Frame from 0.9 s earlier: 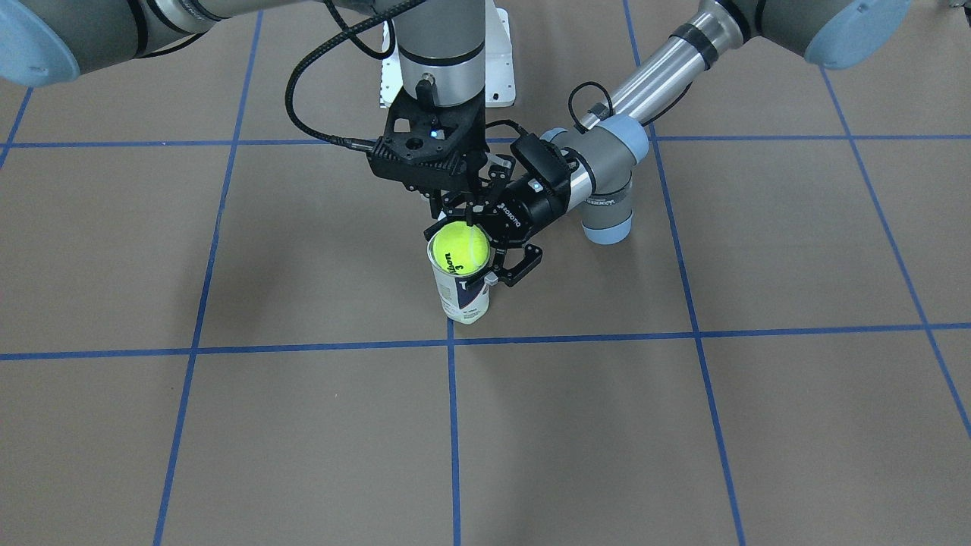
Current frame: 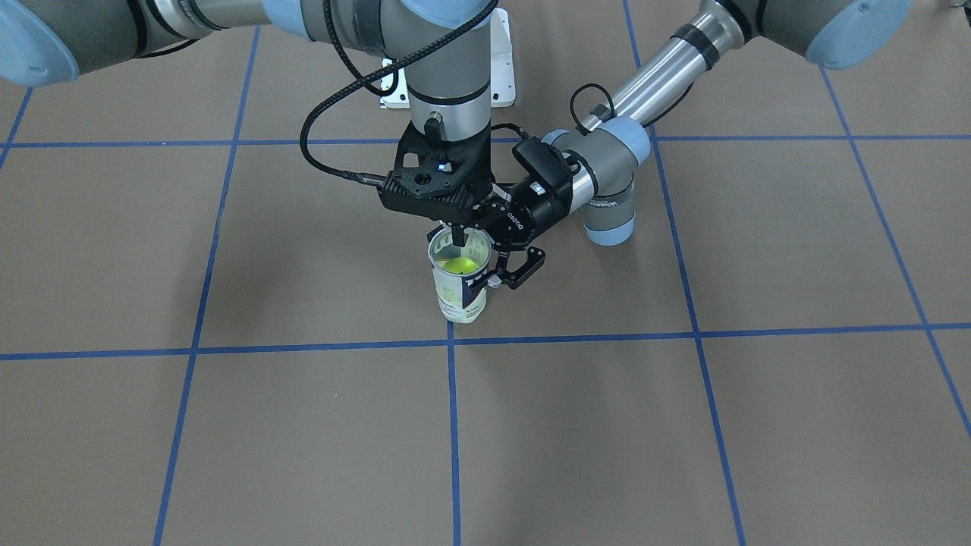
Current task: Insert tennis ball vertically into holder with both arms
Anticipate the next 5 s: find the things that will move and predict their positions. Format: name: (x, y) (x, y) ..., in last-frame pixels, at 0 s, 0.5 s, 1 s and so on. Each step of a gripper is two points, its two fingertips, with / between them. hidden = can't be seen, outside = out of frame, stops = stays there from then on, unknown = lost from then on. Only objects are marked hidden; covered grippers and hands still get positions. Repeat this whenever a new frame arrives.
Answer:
robot's left gripper: (467, 289)/(429, 242) (467, 289)/(429, 242) (464, 281)/(424, 232) (479, 285)/(435, 233) (600, 345)/(547, 292) (798, 387)/(729, 333) outside/(920, 340) outside outside outside outside
robot's right gripper: (462, 244)/(462, 244) (466, 235)/(465, 234) (489, 224)/(429, 217) (436, 252)/(355, 243) (204, 326)/(115, 322) outside outside outside stops

